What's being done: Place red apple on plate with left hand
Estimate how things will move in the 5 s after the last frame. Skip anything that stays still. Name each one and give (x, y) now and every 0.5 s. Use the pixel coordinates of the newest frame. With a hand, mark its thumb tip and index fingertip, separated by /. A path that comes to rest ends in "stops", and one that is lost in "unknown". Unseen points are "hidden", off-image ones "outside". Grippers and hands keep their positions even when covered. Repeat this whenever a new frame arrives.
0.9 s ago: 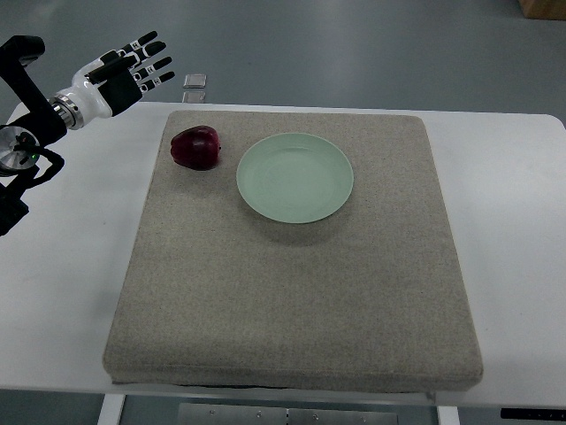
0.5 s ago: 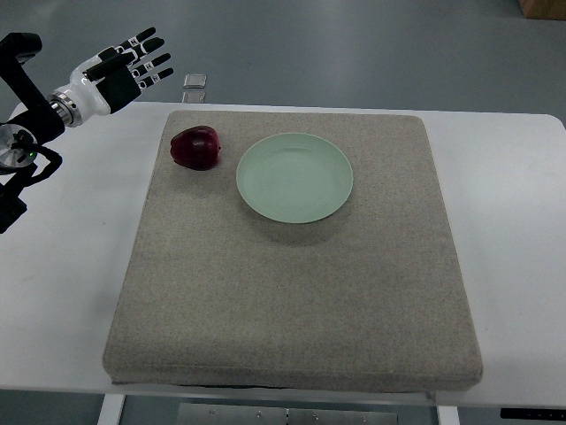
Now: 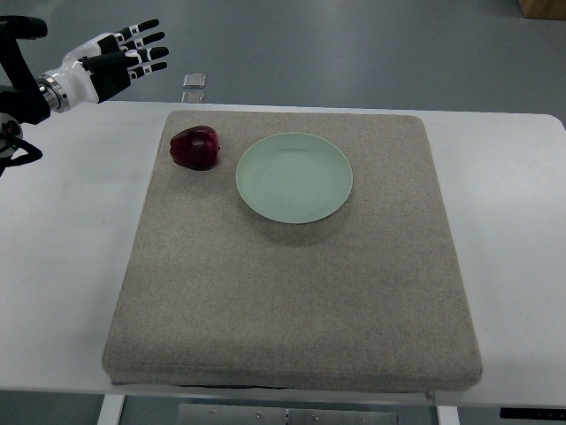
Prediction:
dark red apple: (195, 148) (195, 148) (195, 148) (195, 148) (195, 148) (197, 125) (249, 132) (278, 150) (277, 159) (283, 162) (272, 164)
black and white robot hand: (166, 51)/(157, 22) (166, 132)/(181, 67) (190, 170)/(212, 111) (200, 179)/(223, 123) (202, 176)/(223, 129) (204, 151)/(223, 109) (253, 158)/(278, 117) (281, 176)/(308, 135) (281, 184)/(307, 145) (278, 189)/(311, 127) (305, 129)/(315, 56)

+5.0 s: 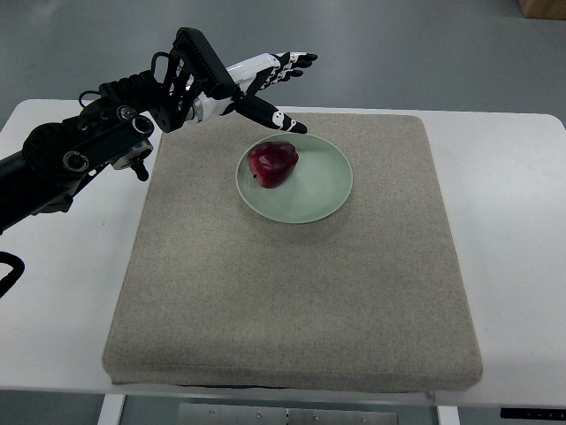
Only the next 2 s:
black and white robot hand: (305, 130)/(316, 57) (260, 72)/(247, 23) (211, 49)/(209, 27) (204, 68)/(202, 51) (201, 75)/(198, 60)

